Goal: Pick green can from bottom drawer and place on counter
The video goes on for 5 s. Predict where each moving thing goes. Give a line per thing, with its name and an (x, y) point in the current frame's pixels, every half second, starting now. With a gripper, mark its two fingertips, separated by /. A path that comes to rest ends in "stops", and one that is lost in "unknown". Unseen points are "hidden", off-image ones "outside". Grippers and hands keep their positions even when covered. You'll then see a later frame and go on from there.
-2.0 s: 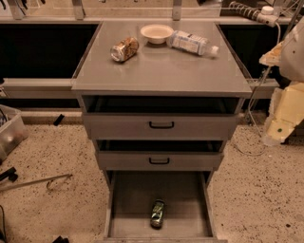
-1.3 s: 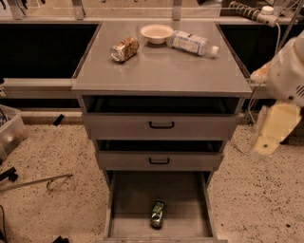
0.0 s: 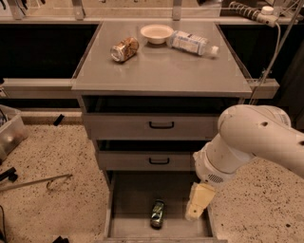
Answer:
robot gripper with yellow fingers: (193, 155)/(190, 219) (188, 157)/(185, 218) (178, 160)/(177, 216) (169, 161)/(171, 214) (168, 164)/(171, 216) (161, 162)/(169, 211) (158, 159)/(171, 203) (165, 159)/(181, 201) (173, 163)/(190, 204) (163, 167)/(180, 207) (147, 172)/(165, 212)

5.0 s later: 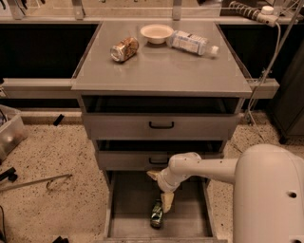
robot gripper with yellow fingers: (147, 172)/(165, 212) (147, 176)/(165, 216) (147, 187)/(162, 228) (148, 198)/(161, 236) (147, 196)/(161, 234) (146, 193)/(162, 231) (147, 191)/(162, 229) (149, 193)/(164, 229) (148, 195)/(164, 231) (146, 198)/(163, 232) (146, 202)/(160, 233)

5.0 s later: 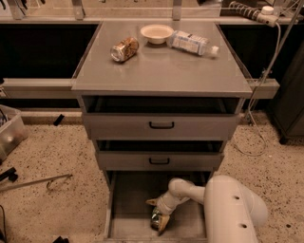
green can: (158, 215) (157, 214) (161, 214) (167, 213) (171, 218) (172, 222) (173, 220) (176, 205) (176, 178) (176, 164) (175, 132)
robot gripper with yellow fingers: (146, 202)/(160, 233) (147, 206)/(157, 230) (151, 208)/(157, 228) (157, 209)/(161, 228) (159, 214)/(162, 235) (160, 219)/(163, 241) (161, 217)/(164, 239) (161, 204)/(167, 228) (159, 179)/(166, 202) (159, 166)/(166, 188) (158, 134)/(165, 156)

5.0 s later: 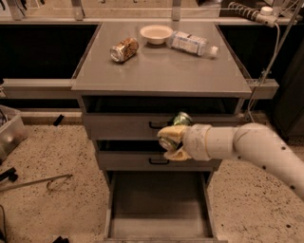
green can: (175, 132) (173, 111) (172, 100) (169, 88) (164, 62) (163, 43) (166, 37) (165, 44) (164, 47) (166, 53) (166, 57)
robot gripper with yellow fingers: (158, 134)/(165, 156) (156, 114)/(162, 136) (155, 104)/(161, 126) (151, 92)/(158, 115) (147, 66)/(155, 89) (146, 46)/(154, 70) (149, 39)/(157, 63) (149, 46)/(156, 70) (149, 47)/(155, 73) (151, 50)/(155, 75) (152, 53)/(155, 77)

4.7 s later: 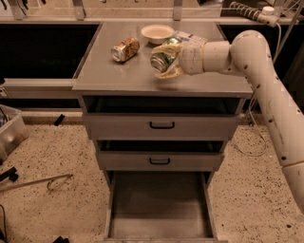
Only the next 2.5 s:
green can: (166, 55) (166, 57) (166, 60) (166, 63) stops
robot gripper with yellow fingers: (152, 51)/(155, 76) (152, 53)/(154, 78) (152, 55)/(153, 79) (153, 57)/(153, 81) stops

